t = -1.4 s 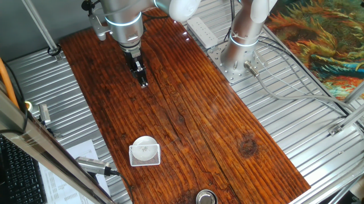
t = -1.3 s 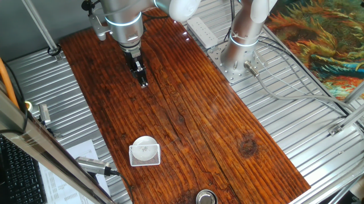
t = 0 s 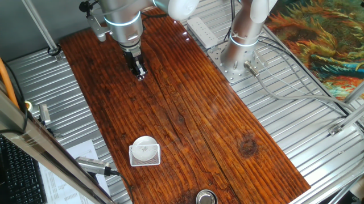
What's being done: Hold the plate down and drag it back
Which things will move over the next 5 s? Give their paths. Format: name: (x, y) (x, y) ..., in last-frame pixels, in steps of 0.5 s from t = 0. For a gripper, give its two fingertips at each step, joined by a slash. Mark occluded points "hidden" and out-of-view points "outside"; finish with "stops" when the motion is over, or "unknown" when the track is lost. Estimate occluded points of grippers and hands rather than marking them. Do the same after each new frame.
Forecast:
gripper: (139, 79)/(137, 76) (138, 78)/(138, 78) (138, 78)/(138, 78) (138, 78)/(138, 78) (138, 78)/(138, 78) (138, 77)/(138, 77) (138, 77)/(138, 77) (139, 77)/(139, 77) (138, 77)/(138, 77) (137, 84)/(137, 84) (130, 96)/(130, 96)

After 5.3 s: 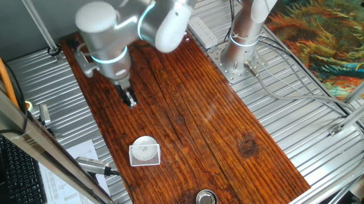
gripper: (132, 108)/(132, 108) (130, 118)/(130, 118) (126, 126)/(126, 126) (127, 125)/(127, 125) (127, 125)/(127, 125) (127, 126)/(126, 125) (133, 127)/(131, 124) (136, 134)/(134, 130) (139, 137)/(138, 133) stops

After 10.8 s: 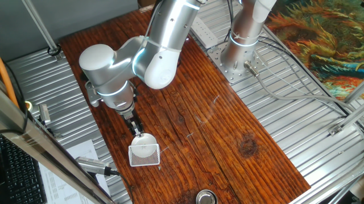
small white plate: (144, 145) (144, 142) (144, 137) (144, 136) (144, 135) (143, 134) (143, 133) (142, 132) (142, 131) stops
gripper: (140, 135)/(140, 134) (140, 132)/(140, 131) (140, 128)/(140, 127) (140, 127)/(139, 126) (139, 127)/(139, 126) (139, 125)/(138, 125) (138, 124)/(138, 123) (138, 123)/(137, 122) (137, 122)/(137, 121) stops

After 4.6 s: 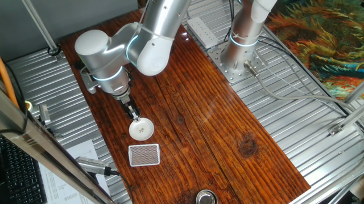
small white plate: (142, 129) (141, 128) (141, 128) (141, 127) (140, 126) (140, 125) (140, 124) (139, 122) (139, 121) stops
gripper: (137, 120)/(137, 119) (137, 119)/(136, 119) (136, 119)/(136, 118) (136, 119)/(136, 118) (136, 118)/(136, 117) (136, 116)/(135, 116) (135, 115)/(134, 114) (134, 113)/(134, 113) (134, 112)/(134, 112) stops

